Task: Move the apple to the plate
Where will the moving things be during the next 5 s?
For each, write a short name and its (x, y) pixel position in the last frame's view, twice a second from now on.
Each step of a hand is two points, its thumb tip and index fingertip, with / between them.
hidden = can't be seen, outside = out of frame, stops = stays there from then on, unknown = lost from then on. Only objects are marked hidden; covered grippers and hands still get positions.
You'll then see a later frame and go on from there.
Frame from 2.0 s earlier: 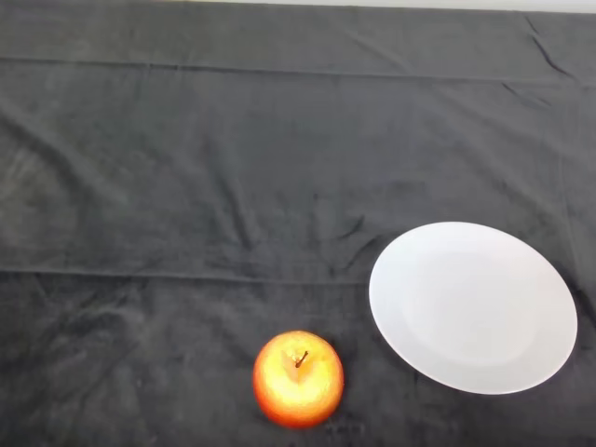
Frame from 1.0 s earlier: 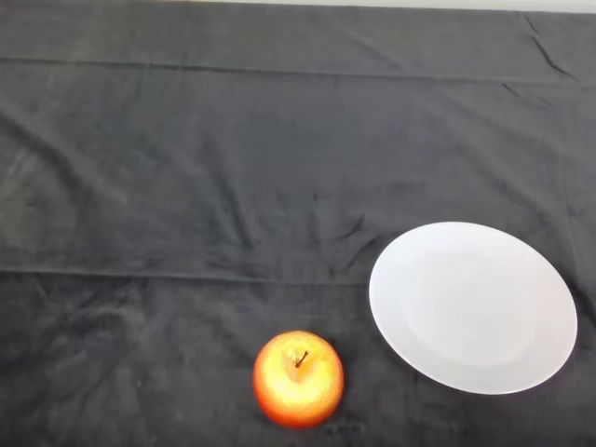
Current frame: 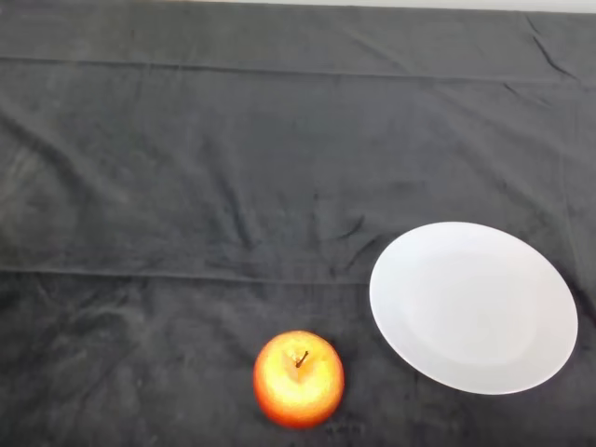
red-yellow apple: (298, 379) (298, 379) (298, 379) (298, 379) (298, 379) (298, 379) (298, 379) (311, 375) (325, 370) (334, 339) (307, 294)
black robot hand: outside (19, 317)/(0, 144) (50, 303)/(0, 126) (108, 349)/(30, 151) (155, 386)/(127, 175) (191, 428)/(200, 221) (232, 431)/(249, 223) (292, 435)/(310, 229) (314, 445)/(351, 240) (338, 400)/(386, 302) (327, 354)/(351, 254)

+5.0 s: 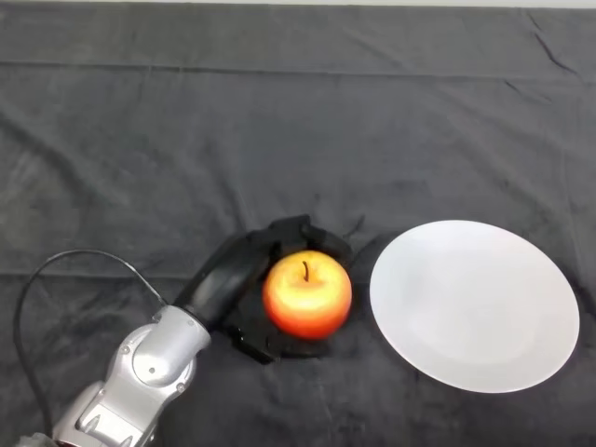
red-yellow apple: (307, 294) (348, 253) (430, 246) (468, 286) (493, 305) (486, 313) (482, 319) stops
black robot hand: (327, 354)/(351, 254) (374, 314)/(386, 199) (450, 309)/(479, 195) (480, 349)/(519, 243) (499, 370)/(548, 265) (497, 379)/(547, 235) (481, 386)/(528, 177) (425, 302)/(440, 85) (319, 249)/(281, 26) (165, 216)/(46, 6) (17, 207)/(0, 37)

